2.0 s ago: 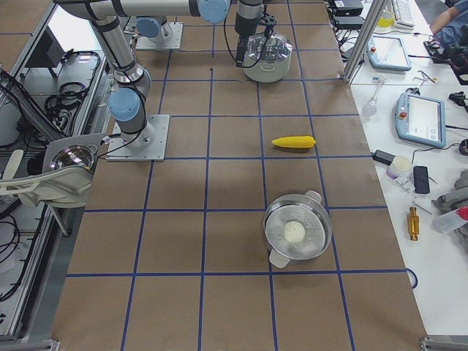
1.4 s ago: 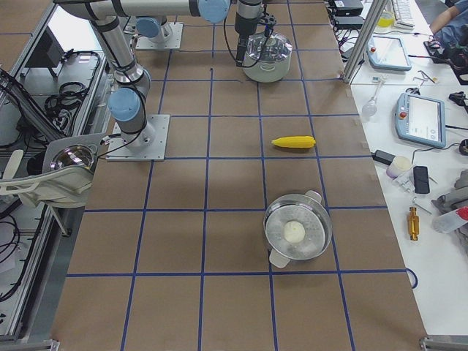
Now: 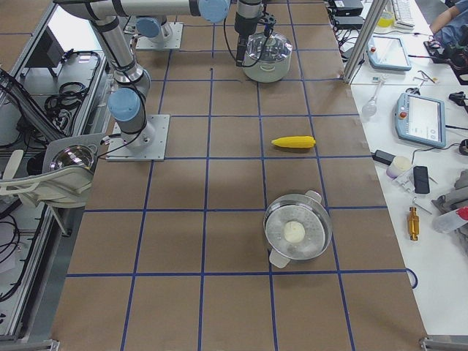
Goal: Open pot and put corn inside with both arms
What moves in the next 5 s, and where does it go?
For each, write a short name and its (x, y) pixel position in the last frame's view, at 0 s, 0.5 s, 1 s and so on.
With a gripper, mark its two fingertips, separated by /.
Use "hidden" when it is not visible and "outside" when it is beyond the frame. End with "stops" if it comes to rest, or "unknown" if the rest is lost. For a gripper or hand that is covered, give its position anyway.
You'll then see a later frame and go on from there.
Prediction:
right gripper: (239, 66)/(240, 61) (239, 66)/(240, 60) (239, 65)/(240, 60) (239, 65)/(240, 60) (239, 65)/(240, 60) (239, 65)/(239, 60) (239, 66)/(240, 61) (244, 72)/(245, 67) (249, 78)/(250, 73) (261, 93)/(261, 87) (278, 115)/(278, 108)

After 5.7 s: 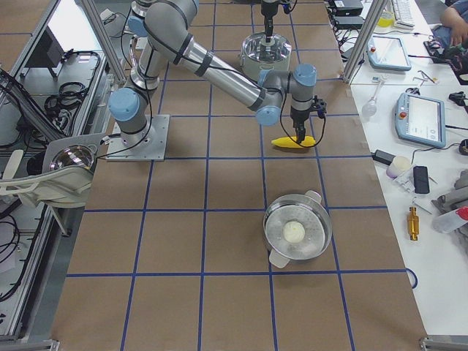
yellow corn cob: (294, 142) (295, 141) (296, 139) (292, 105) (285, 60) (280, 39) (275, 46) (270, 52) (267, 56) stops
glass pot lid: (268, 47) (268, 32) (268, 16) (264, 14) (259, 16) (256, 18) (255, 21) (254, 23) stops
right gripper: (301, 144)/(300, 137) (301, 144)/(300, 136) (301, 144)/(300, 136) (295, 110)/(295, 103) (288, 65)/(287, 58) (285, 44)/(284, 37) (285, 49)/(284, 43) (286, 54)/(285, 48) (283, 60)/(282, 54) (275, 66)/(275, 60) (262, 64)/(262, 58)
left gripper: (268, 41)/(268, 36) (269, 25)/(268, 21) (269, 10)/(268, 6) outside outside outside outside outside outside outside outside

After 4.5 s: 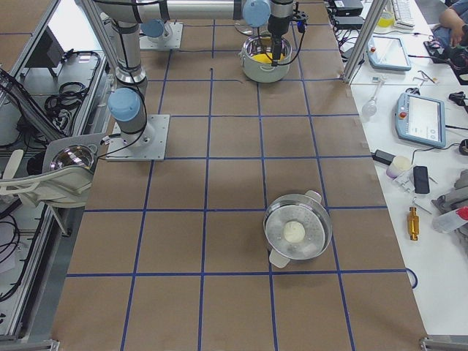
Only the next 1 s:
right gripper: (275, 66)/(274, 60) (261, 64)/(261, 58) (248, 61)/(249, 56)

